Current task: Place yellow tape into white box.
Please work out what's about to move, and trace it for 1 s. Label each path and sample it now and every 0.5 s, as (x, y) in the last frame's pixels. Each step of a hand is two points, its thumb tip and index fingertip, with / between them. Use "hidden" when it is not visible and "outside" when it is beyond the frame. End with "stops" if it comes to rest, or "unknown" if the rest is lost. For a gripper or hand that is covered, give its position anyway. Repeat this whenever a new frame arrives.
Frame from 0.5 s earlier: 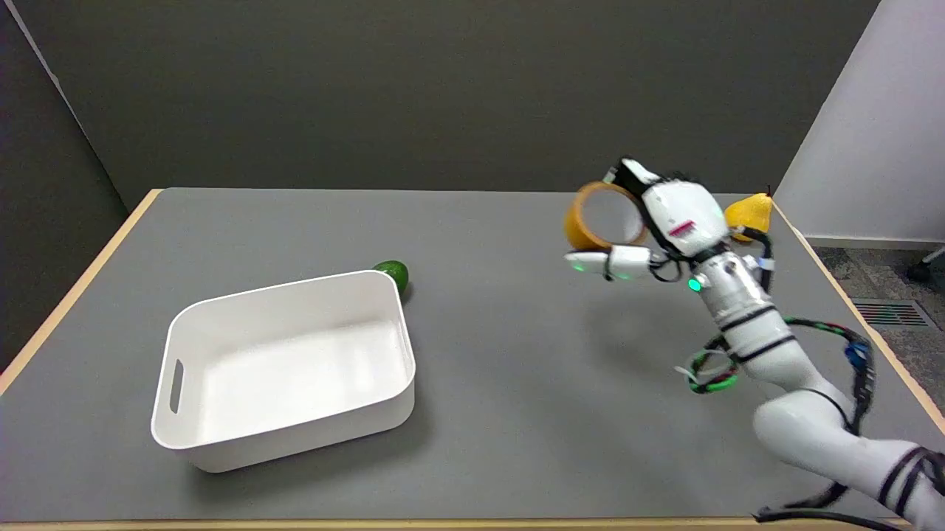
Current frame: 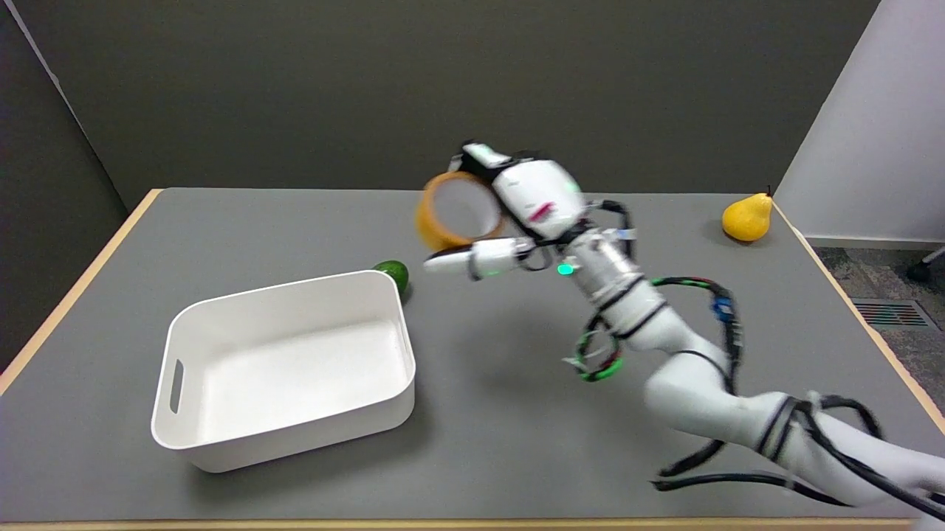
yellow tape roll: (459, 211) (314, 260) (292, 316)
white robot hand: (425, 265)/(449, 171) (291, 322)/(294, 211) (261, 312)/(248, 183)

